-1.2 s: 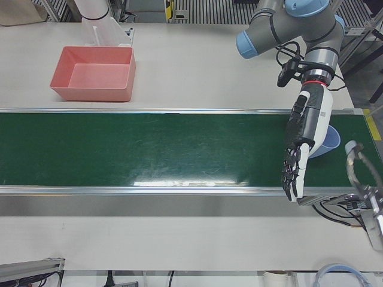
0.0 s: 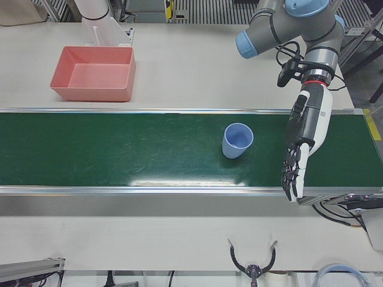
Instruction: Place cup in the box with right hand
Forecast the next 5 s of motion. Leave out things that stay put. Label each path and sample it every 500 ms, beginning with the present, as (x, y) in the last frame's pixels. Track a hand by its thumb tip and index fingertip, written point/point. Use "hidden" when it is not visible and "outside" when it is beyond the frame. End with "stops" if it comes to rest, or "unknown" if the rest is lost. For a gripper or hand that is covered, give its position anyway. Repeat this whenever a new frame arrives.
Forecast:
blue plastic cup: (238, 141) (200, 141) (163, 141) (126, 140) (91, 140) (57, 140) (25, 141) (1, 141) hidden hidden hidden

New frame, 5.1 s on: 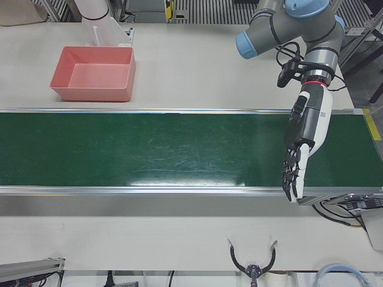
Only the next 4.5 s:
blue plastic cup: hidden hidden hidden hidden (25, 44) (39, 47) (75, 59) (114, 73) (122, 76) (122, 76)
left robot hand: outside outside outside outside (39, 35)/(41, 57) (53, 35)/(54, 60) outside outside outside outside

